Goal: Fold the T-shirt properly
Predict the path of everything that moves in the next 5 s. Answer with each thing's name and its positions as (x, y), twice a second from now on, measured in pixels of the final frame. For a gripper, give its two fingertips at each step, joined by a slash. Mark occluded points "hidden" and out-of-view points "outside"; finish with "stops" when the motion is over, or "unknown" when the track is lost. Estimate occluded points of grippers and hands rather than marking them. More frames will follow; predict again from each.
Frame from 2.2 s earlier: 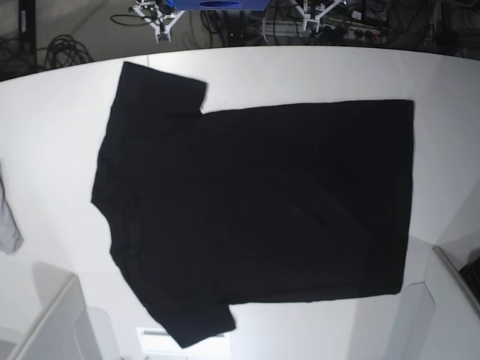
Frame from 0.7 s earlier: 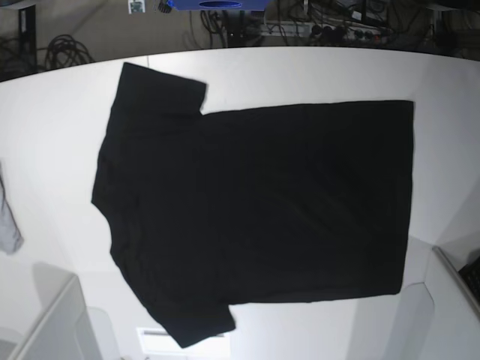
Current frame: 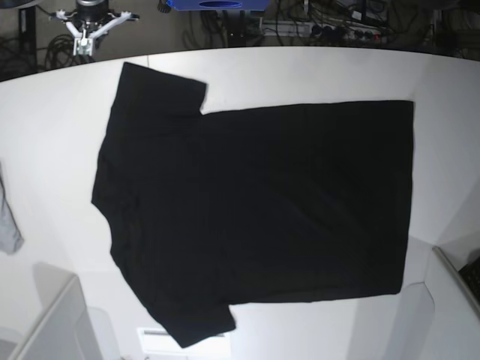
black T-shirt: (247, 202) (247, 202) (247, 202) (247, 202) (247, 202) (247, 202) (247, 202) (247, 200) (247, 193) (247, 184) (248, 178)
robot's left gripper: (422, 11)/(422, 11) (435, 48)/(434, 48) (444, 72)/(421, 78) (456, 89)/(435, 98) (443, 101)/(423, 112) (426, 100)/(408, 112) (414, 108)/(396, 120) (401, 116)/(400, 116) (402, 104)/(402, 104) (401, 78)/(401, 78) (403, 95)/(402, 95)
robot's right gripper: (94, 52)/(94, 52) (116, 110)/(116, 110) (106, 126)/(87, 115) (115, 117)/(97, 107) (125, 109)/(114, 104) (120, 106)/(119, 105) (120, 105)/(119, 105) (120, 105)/(119, 105) (119, 91)/(118, 91) (117, 81)/(116, 81) (114, 103)/(113, 103)

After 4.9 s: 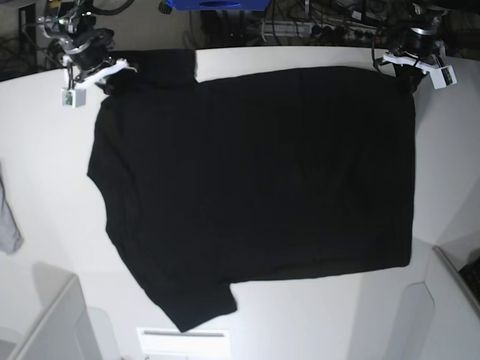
black T-shirt: (247, 177) (250, 182) (253, 187) (253, 205) (253, 211) (254, 213) (254, 216) stops
robot's left gripper: (403, 95)/(403, 95) (404, 109)/(404, 109) (404, 128)/(403, 129) (416, 141)/(415, 141) (422, 153)/(421, 154) (424, 156)/(424, 157) (423, 175)/(423, 175) (428, 182)/(427, 183) (428, 184)/(427, 184) (441, 176)/(424, 198) (441, 125)/(428, 147)
robot's right gripper: (114, 99)/(113, 99) (113, 127)/(112, 127) (114, 156)/(114, 156) (109, 177)/(108, 177) (124, 196)/(123, 196) (130, 211)/(129, 211) (133, 222)/(132, 222) (132, 224)/(131, 224) (129, 223)/(129, 223) (125, 229)/(107, 221) (110, 172)/(91, 154)

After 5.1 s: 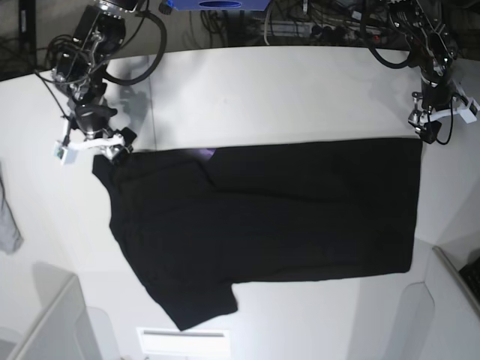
black T-shirt: (254, 219) (254, 219) (254, 219) (254, 218) (253, 202) (251, 181) (250, 162) (251, 151) (252, 144) (253, 140) (253, 140)
robot's left gripper: (439, 123)/(427, 145) (425, 140)/(412, 161) (424, 148)/(411, 169) (415, 155)/(415, 156) (414, 138)/(413, 139) (413, 117)/(412, 118) (413, 101)/(411, 102) (411, 84)/(410, 85) (423, 81)/(421, 82) (436, 81)/(411, 99) (472, 119)/(446, 141)
robot's right gripper: (114, 167)/(95, 149) (114, 172)/(100, 152) (116, 181)/(103, 162) (105, 168)/(104, 166) (98, 152)/(98, 151) (93, 128)/(92, 127) (92, 106)/(91, 105) (93, 86)/(92, 86) (92, 86)/(91, 85) (89, 93)/(74, 78) (68, 163)/(54, 146)

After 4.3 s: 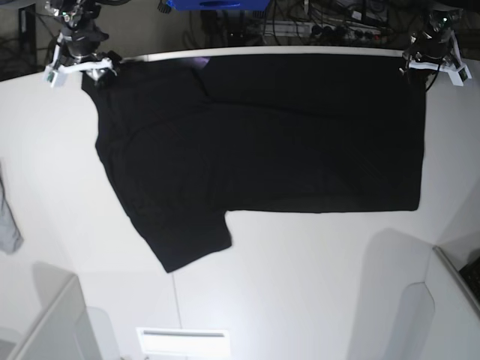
robot's left gripper: (428, 76)/(416, 85) (468, 103)/(442, 125) outside/(458, 161) (462, 168)/(458, 172) (458, 168)/(443, 182) (458, 170)/(443, 184) (462, 164)/(437, 190) (455, 180)/(429, 205) (456, 183)/(431, 208) (449, 194)/(419, 212) (426, 209)/(394, 223)
robot's right gripper: (99, 90)/(84, 76) (64, 130)/(49, 114) (98, 197)/(82, 182) (121, 228)/(103, 216) (135, 251)/(111, 240) (158, 250)/(132, 244) (145, 244)/(139, 243) (148, 244)/(147, 244) (151, 247)/(150, 247) (152, 252)/(152, 252) (153, 254)/(152, 254)

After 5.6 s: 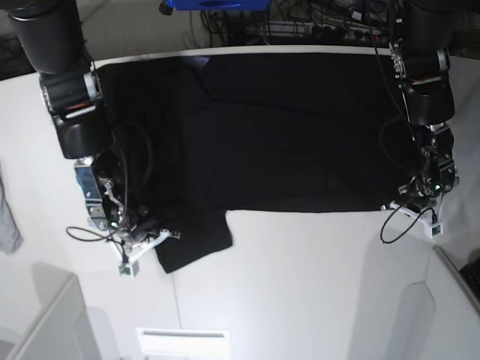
black T-shirt: (253, 140) (253, 140) (252, 139) (251, 137) (251, 129) (249, 122) (248, 116) (248, 113) (249, 110) (252, 107) (253, 105)
robot's left gripper: (405, 213)/(404, 214) (404, 216)/(403, 216) (411, 207)/(409, 207) (414, 198)/(413, 198) (414, 185)/(413, 185) (418, 165)/(416, 165) (425, 146)/(423, 146) (427, 140)/(426, 140) (428, 137)/(426, 137) (433, 136)/(431, 136) (433, 128)/(432, 128)
robot's right gripper: (152, 249)/(152, 249) (137, 250)/(137, 250) (139, 243)/(139, 243) (127, 228)/(127, 227) (118, 214)/(118, 214) (108, 195)/(108, 195) (113, 174)/(113, 174) (103, 173)/(102, 173) (105, 156)/(104, 155) (96, 144)/(96, 144) (103, 126)/(103, 125)

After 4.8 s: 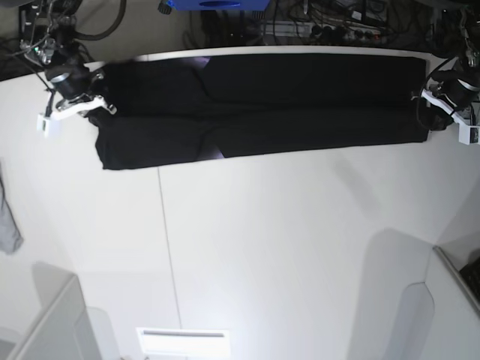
black T-shirt: (253, 106) (253, 105) (257, 103) (259, 101) (259, 101) (259, 105) (257, 124) (252, 135) stops
robot's left gripper: (432, 130)/(431, 130) (432, 124)/(431, 124) (429, 115)/(428, 115) (427, 111)/(426, 111) (470, 114)/(432, 116) (425, 103)/(425, 103) (407, 126)/(406, 126) (417, 151)/(417, 151) (457, 142)/(447, 145) (443, 122)/(412, 134) (421, 127)/(391, 137)
robot's right gripper: (100, 129)/(100, 129) (99, 124)/(98, 124) (96, 120)/(96, 120) (94, 123)/(94, 122) (104, 129)/(104, 128) (144, 129)/(144, 129) (132, 146)/(131, 146) (123, 157)/(123, 157) (127, 176)/(127, 176) (127, 172)/(127, 172) (127, 171)/(127, 171)

